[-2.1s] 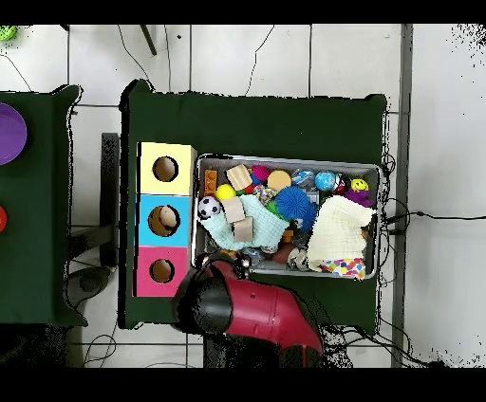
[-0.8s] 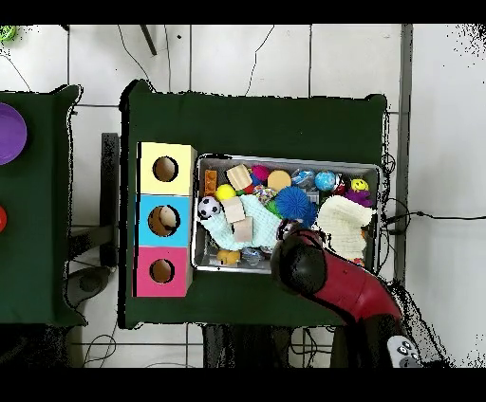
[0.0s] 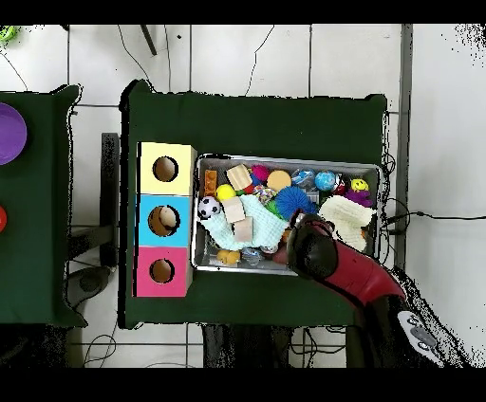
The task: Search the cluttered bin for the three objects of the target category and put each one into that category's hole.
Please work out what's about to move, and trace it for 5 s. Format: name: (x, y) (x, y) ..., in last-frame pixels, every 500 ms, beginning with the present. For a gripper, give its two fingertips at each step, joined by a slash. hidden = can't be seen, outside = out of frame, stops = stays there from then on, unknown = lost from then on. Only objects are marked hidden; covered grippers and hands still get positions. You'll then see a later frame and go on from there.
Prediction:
crushed clear plastic bottle: (253, 256) (253, 256) (253, 256) (253, 256) (253, 256) (250, 255) (245, 253) (245, 253) stops
gripper: (306, 210)/(319, 215) (295, 202)/(310, 207) (291, 202)/(306, 206) (285, 220)/(299, 223) (264, 241)/(278, 244) (249, 254)/(263, 255) (241, 264)/(255, 263) (241, 263)/(255, 262) (240, 262)/(254, 260) (239, 262)/(253, 260) (235, 261)/(249, 257)

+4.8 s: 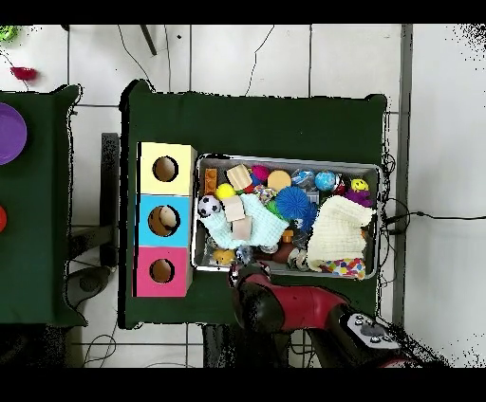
crushed clear plastic bottle: (244, 253) (237, 251) (235, 250) (237, 248) (237, 248) (238, 247) (239, 244) (238, 235) (234, 226) (224, 225) (208, 229)
gripper: (235, 261)/(249, 258) (230, 257)/(244, 253) (232, 252)/(245, 247) (236, 250)/(243, 248) (237, 250)/(243, 247) (241, 249)/(246, 247) (243, 248)/(248, 248) (246, 238)/(250, 237) (241, 227)/(246, 227) (224, 232)/(229, 232) (204, 238)/(209, 238)

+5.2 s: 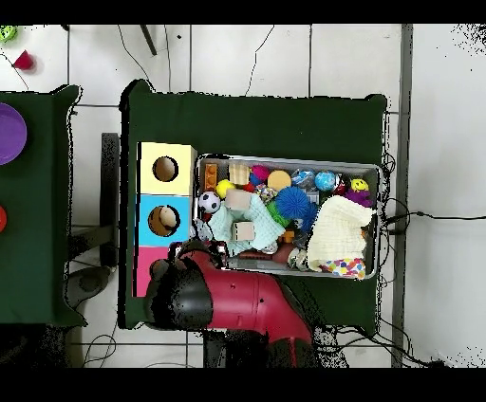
crushed clear plastic bottle: (201, 231) (187, 230) (176, 221) (178, 209) (174, 202) (168, 199) (160, 204) (154, 210) (156, 212) (160, 215) (163, 218)
gripper: (203, 238)/(208, 238) (188, 236)/(193, 236) (180, 231)/(184, 231) (177, 215)/(181, 215) (171, 203)/(176, 204) (170, 204)/(174, 205) (158, 209)/(162, 210) (151, 216)/(155, 217) (155, 216)/(159, 217) (156, 220)/(163, 221) (154, 223)/(171, 227)

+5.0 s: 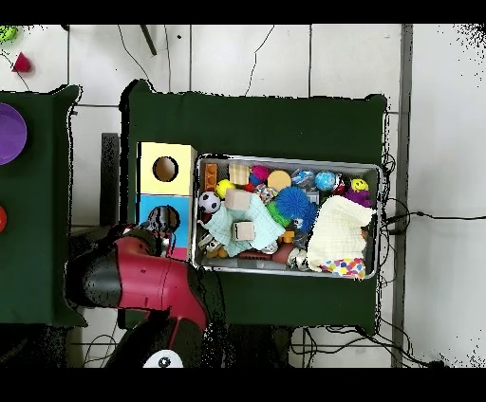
cream cloth: (338, 231) (338, 231) (338, 231) (338, 231) (338, 231) (338, 231) (338, 231) (339, 229) (338, 228) (334, 226) (322, 226)
colorful polka-dot cloth: (342, 265) (342, 265) (342, 265) (342, 265) (342, 265) (342, 265) (342, 265) (346, 265) (344, 265) (339, 264) (332, 262)
gripper: (154, 223)/(171, 227) (158, 224)/(174, 228) (166, 221)/(182, 226) (213, 216)/(228, 223) (277, 224)/(290, 234) (309, 238)/(322, 247) (316, 248)/(328, 255) (314, 250)/(327, 256) (315, 245)/(322, 248) (308, 240)/(308, 240) (284, 230)/(284, 230)

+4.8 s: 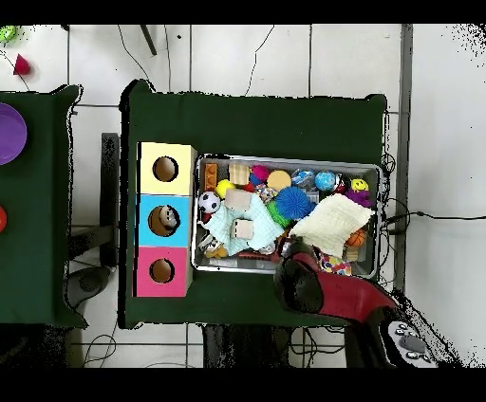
cream cloth: (330, 225) (303, 227) (277, 226) (263, 229) (253, 231) (248, 235) (244, 236) stops
gripper: (295, 235)/(295, 235) (268, 225)/(268, 225) (248, 229)/(248, 229) (235, 240)/(235, 240) (234, 243)/(235, 243) (242, 239)/(258, 245) (260, 228)/(276, 235) (294, 212)/(309, 220) (302, 188)/(316, 195) (295, 159)/(309, 164) (293, 141)/(307, 146)

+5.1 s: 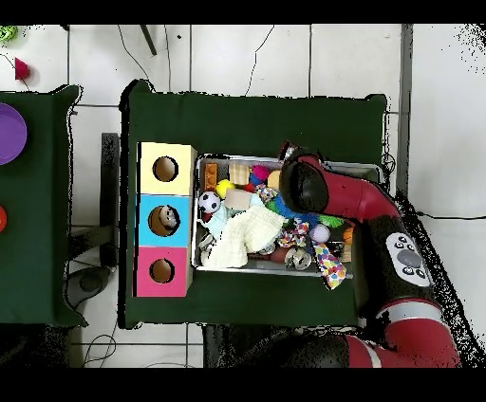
gripper: (295, 142)/(309, 146) (310, 147)/(324, 151) (316, 155)/(331, 159) (311, 170)/(325, 174) (304, 181)/(317, 185) (296, 187)/(310, 189) (294, 182)/(307, 184) (297, 182)/(311, 184) (301, 178)/(315, 181) (302, 169)/(315, 173) (296, 168)/(309, 172)

